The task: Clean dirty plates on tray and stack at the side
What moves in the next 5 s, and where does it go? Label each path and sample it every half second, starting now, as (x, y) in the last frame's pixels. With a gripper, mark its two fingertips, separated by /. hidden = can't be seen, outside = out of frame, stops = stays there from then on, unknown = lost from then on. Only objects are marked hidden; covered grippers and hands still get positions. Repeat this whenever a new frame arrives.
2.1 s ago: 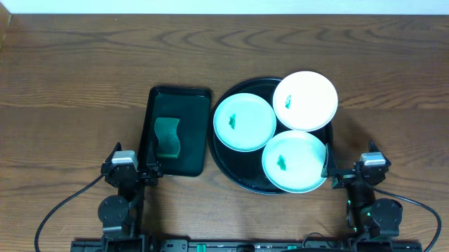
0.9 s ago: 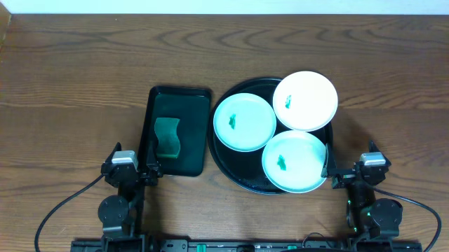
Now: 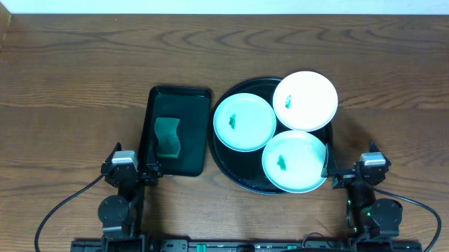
robot's left gripper: (121, 145)/(151, 143) (121, 145)/(151, 143) (121, 145)/(151, 143) (121, 145)/(151, 143) (121, 145)/(151, 143) (121, 145)/(151, 143) (121, 145)/(151, 143) (121, 145)/(151, 143) (123, 143)/(153, 142) (107, 129)/(142, 128) (107, 115)/(142, 109)
robot's right gripper: (328, 144)/(367, 142) (328, 144)/(367, 142) (328, 144)/(367, 142) (328, 144)/(367, 142) (328, 144)/(367, 142) (328, 144)/(367, 142) (328, 144)/(367, 142) (328, 144)/(367, 142) (327, 145)/(366, 142) (335, 135)/(377, 131) (336, 109)/(377, 110)

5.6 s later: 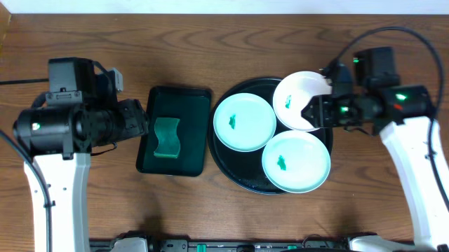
green sponge: (167, 138) (167, 138) (167, 138) (167, 138) (167, 138) (167, 138) (167, 138) (167, 138) (167, 138) (166, 139) (158, 119)
robot's left gripper: (126, 124)/(147, 118) (134, 134)/(151, 129) (135, 133)/(151, 129) (135, 133)/(151, 128) (136, 133)/(152, 128) (153, 132)/(166, 130) (158, 131)/(170, 128) (161, 136)/(172, 133) (164, 138)/(172, 136) (167, 138)/(168, 138) (153, 116)/(155, 115)
robot's right gripper: (301, 114)/(314, 113) (277, 115)/(289, 114) (272, 121)/(280, 120) (270, 126)/(275, 126) stops

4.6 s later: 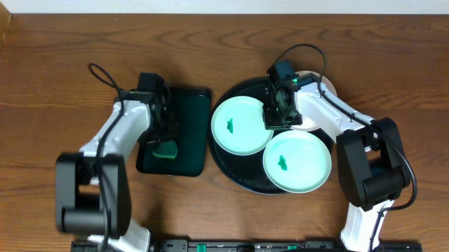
green sponge: (166, 139) (156, 117) (156, 122) (163, 126) (167, 128) (168, 126) (169, 123) (170, 122) (173, 121) (188, 109) (211, 119)
robot's left gripper: (165, 138)/(167, 137) (152, 115)/(153, 114) (153, 121)/(154, 120) (167, 135)/(169, 135) (167, 126)/(169, 126) (167, 125)/(169, 125) (168, 121)/(170, 121) (169, 117)/(170, 116) (170, 116)/(172, 116) (188, 106)/(190, 105) (220, 120)/(222, 120)

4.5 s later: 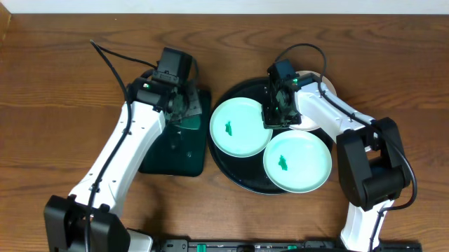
green sponge: (188, 109) (211, 119) (226, 126) (228, 128) (230, 127) (235, 127) (237, 126) (231, 121) (229, 122) (229, 125) (228, 127)
robot's left gripper: (188, 106)/(190, 105) (220, 120)/(222, 120) (223, 123)/(224, 123) (228, 126)/(229, 126) (228, 126)/(230, 126) (248, 125)/(249, 125) (239, 117)/(241, 117) (230, 116)/(232, 116) (229, 118)/(231, 118) (229, 118)/(230, 118) (227, 125)/(229, 125)

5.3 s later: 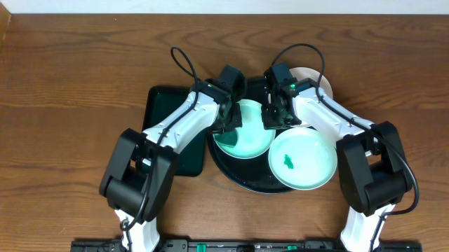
green sponge: (228, 128) (232, 130) (241, 128) (246, 128) (232, 122) (229, 127) (236, 127) (241, 127) (232, 126) (230, 129) (231, 130)
robot's left gripper: (227, 126)/(229, 126) (232, 128)/(233, 128) (247, 126)/(248, 126) (252, 126)/(254, 125) (231, 118)/(232, 118) (228, 125)/(230, 125) (243, 124)/(245, 123) (248, 126)/(250, 126) (229, 122)/(231, 122) (229, 126)/(230, 126) (232, 128)/(233, 128)

